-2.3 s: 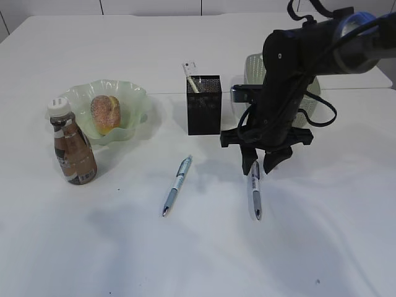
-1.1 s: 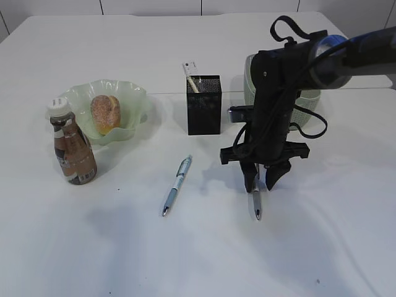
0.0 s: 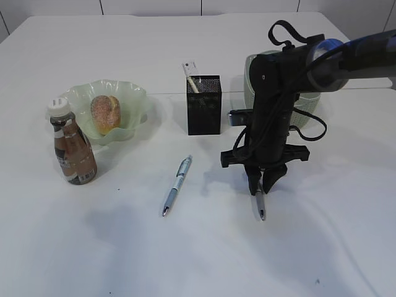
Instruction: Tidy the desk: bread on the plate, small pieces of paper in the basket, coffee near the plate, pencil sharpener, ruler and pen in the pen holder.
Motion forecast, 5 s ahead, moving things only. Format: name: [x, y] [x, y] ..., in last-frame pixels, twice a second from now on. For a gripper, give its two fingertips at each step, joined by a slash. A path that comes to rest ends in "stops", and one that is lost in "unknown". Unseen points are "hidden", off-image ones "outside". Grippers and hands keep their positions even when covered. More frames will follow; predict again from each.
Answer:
grey and white pen: [259, 189] [261, 181] [264, 173] [259, 136] [245, 100] [225, 62] [207, 36] [202, 31] [201, 43] [205, 55] [205, 60]
robot's right gripper: [252, 193]/[264, 192] [257, 192]/[262, 192] [264, 192]/[269, 191] [254, 130]/[260, 129] [243, 111]/[248, 110] [222, 66]/[227, 65] [198, 52]/[202, 51] [198, 42]/[202, 40] [198, 46]/[202, 45] [203, 57]/[207, 56] [203, 63]/[208, 61]

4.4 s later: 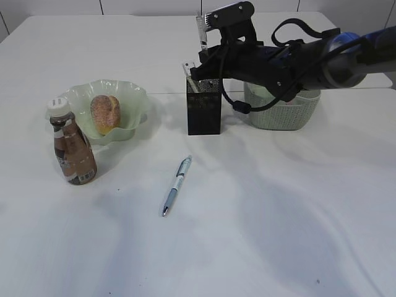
grey and white pen: [205, 54] [205, 59] [204, 81] [204, 94] stops
robot's left gripper: outside outside outside outside outside [47, 85]/[72, 91] [86, 87]/[109, 92] [121, 104]/[143, 108] [161, 149]/[183, 153] [172, 165]/[194, 171] [170, 180]/[192, 187]
robot's right gripper: [203, 58]/[207, 56] [202, 63]/[208, 61] [201, 67]/[212, 62] [217, 64]/[230, 59] [246, 65]/[261, 62] [263, 82]/[280, 79] [251, 65]/[268, 63] [268, 39]/[287, 38] [271, 28]/[290, 28] stops

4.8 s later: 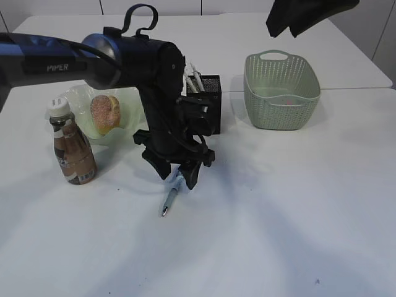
light blue pen: [177, 186] [177, 186] [177, 186] [178, 180] [179, 171] [180, 162] [177, 128] [168, 33] [180, 1] [198, 0] [207, 4]
robot's left gripper: [171, 177]/[193, 183] [171, 180]/[192, 187] [172, 184]/[191, 190] [173, 187]/[179, 190] [173, 187]/[176, 188] [182, 174]/[184, 175] [182, 127]/[185, 128] [169, 19]/[173, 19] outside outside [215, 2]/[219, 2]
robot's right gripper: [270, 28]/[290, 28] [270, 28]/[290, 28] [271, 28]/[290, 29] [271, 28]/[290, 29] [271, 28]/[290, 29] [276, 29]/[295, 29] [279, 29]/[298, 28] [280, 29]/[299, 28] [293, 28]/[312, 25] [295, 28]/[315, 25] [297, 28]/[316, 24]

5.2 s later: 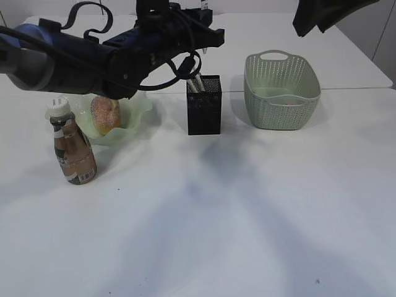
light blue pen: [204, 9] [200, 25] [200, 43] [202, 58] [203, 67] hidden [210, 94] stops
robot's left gripper: [202, 13]/[205, 13] [197, 37]/[200, 38] [201, 47]/[205, 47] [202, 60]/[206, 61] [203, 63]/[208, 64] [201, 64]/[213, 65] [200, 49]/[213, 52] [160, 1]/[176, 4] outside outside outside
robot's right gripper: [298, 28]/[317, 24] [300, 27]/[320, 24] [301, 27]/[321, 23] [303, 27]/[323, 23] [306, 27]/[325, 22] [307, 26]/[327, 21] [311, 25]/[331, 20] [321, 11]/[341, 6] outside outside outside

